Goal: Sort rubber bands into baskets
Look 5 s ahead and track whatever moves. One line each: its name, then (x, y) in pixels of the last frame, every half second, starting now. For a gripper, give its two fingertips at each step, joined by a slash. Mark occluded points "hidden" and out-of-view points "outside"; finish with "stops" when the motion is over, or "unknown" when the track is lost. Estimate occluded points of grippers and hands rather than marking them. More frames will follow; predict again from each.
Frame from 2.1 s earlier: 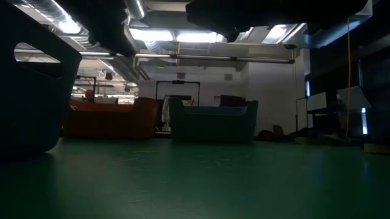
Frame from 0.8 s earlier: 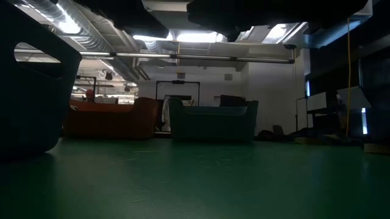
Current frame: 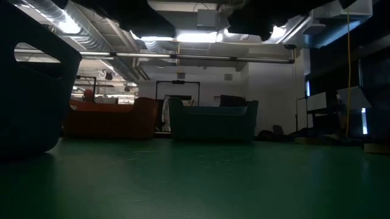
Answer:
dark rubber band: (327, 132) (327, 132) (327, 132) (327, 132) (327, 132) (327, 132) (317, 123) (236, 89) (222, 74) (210, 62) (207, 59)
robot's left gripper: (177, 35)/(176, 31) (182, 48)/(180, 47) (182, 49)/(180, 48) (182, 49)/(180, 48) (181, 49)/(180, 48) (181, 49)/(179, 49) (182, 49)/(180, 48) (180, 58)/(178, 57) (195, 59)/(194, 56) (196, 58)/(195, 53) (203, 47)/(200, 40)
robot's right gripper: (232, 15)/(231, 25) (305, 53)/(301, 65) (336, 96)/(342, 96) (349, 123)/(361, 120) (363, 139)/(374, 134) (370, 142)/(370, 142) (315, 130)/(315, 129) (236, 80)/(236, 81) (222, 66)/(222, 67) (212, 55)/(212, 55) (208, 47)/(208, 47)

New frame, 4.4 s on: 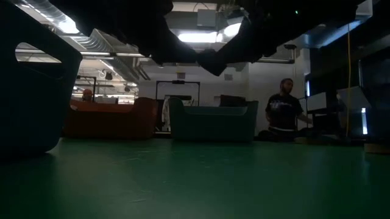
dark rubber band: (211, 62) (208, 60) (204, 57) (204, 57) (205, 58) (206, 58) (203, 55) (187, 53) (147, 62) (127, 74) (124, 76)
robot's left gripper: (196, 59)/(195, 54) (202, 49)/(200, 42) (204, 38)/(204, 37) (203, 41)/(203, 40) (201, 56)/(200, 46) (201, 50)/(198, 41) (200, 46)/(200, 45) (183, 44)/(183, 44) (148, 58)/(148, 58) (130, 74)/(130, 74) (121, 79)/(122, 80)
robot's right gripper: (212, 55)/(212, 55) (208, 47)/(208, 47) (206, 52)/(206, 52) (205, 50)/(205, 51) (206, 51)/(206, 51) (205, 50)/(205, 50) (205, 49)/(205, 50) (204, 47)/(207, 56) (206, 50)/(208, 58) stops

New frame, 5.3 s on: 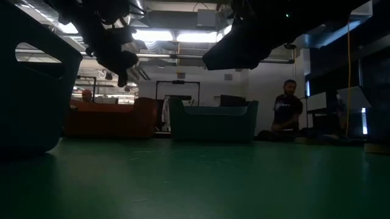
wide dark rubber band: hidden hidden hidden hidden hidden hidden (334, 102) (264, 77) (220, 63) (212, 61) (208, 59)
robot's left gripper: (125, 77)/(126, 78) (119, 84)/(125, 86) (132, 76)/(136, 78) (135, 74)/(138, 75) (135, 74)/(138, 75) (135, 74)/(138, 75) (141, 72)/(143, 73) (158, 46)/(158, 44) (162, 28)/(161, 25) (182, 33)/(180, 31) (198, 37)/(196, 36)
robot's right gripper: (205, 53)/(208, 62) (205, 54)/(208, 62) (223, 52)/(225, 62) (373, 73)/(358, 97) outside outside (360, 100)/(359, 100) (250, 67)/(250, 67) (219, 61)/(220, 61) (210, 58)/(210, 58) (207, 54)/(207, 54)

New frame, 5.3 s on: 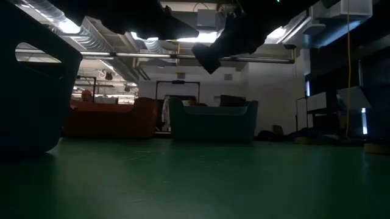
wide dark rubber band: (206, 58) (207, 58) (210, 61) (212, 61) (212, 63) (211, 63) (209, 64) (193, 69) (164, 70) (134, 78) (112, 94)
robot's left gripper: (198, 34)/(195, 32) (197, 41)/(194, 41) (196, 59)/(193, 60) (204, 53)/(202, 55) (203, 50)/(201, 50) (202, 54)/(201, 54) (203, 51)/(203, 51) (189, 59)/(189, 59) (162, 60)/(162, 60) (128, 74)/(128, 74) (114, 85)/(117, 86)
robot's right gripper: (205, 52)/(206, 52) (206, 52)/(206, 53) (208, 56)/(208, 56) (210, 58)/(210, 58) (210, 59)/(211, 59) (208, 56)/(209, 57) (208, 56)/(209, 57) (218, 57)/(221, 62) stops

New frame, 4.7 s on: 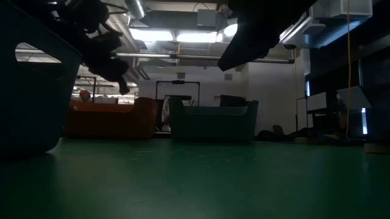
wide dark rubber band: (122, 84) (104, 101) hidden hidden hidden hidden hidden hidden hidden hidden hidden
robot's left gripper: (121, 81)/(122, 81) (110, 87)/(114, 90) (118, 91)/(123, 92) (123, 89)/(127, 90) (150, 59)/(150, 55) (165, 55)/(164, 52) (177, 71)/(176, 68) stops
robot's right gripper: (220, 59)/(223, 63) (220, 58)/(222, 62) (220, 58)/(222, 63) (220, 58)/(222, 63) (217, 55)/(219, 59) (216, 52)/(218, 58) (303, 65)/(299, 70) (382, 113)/(377, 109) outside outside outside

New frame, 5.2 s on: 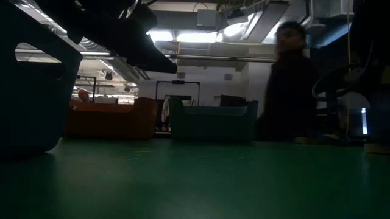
robot's right gripper: outside (342, 77)/(342, 77) (281, 67)/(281, 67) (246, 83)/(246, 83) (276, 80)/(275, 82) (386, 80)/(370, 78) outside outside outside outside (328, 80)/(328, 80)

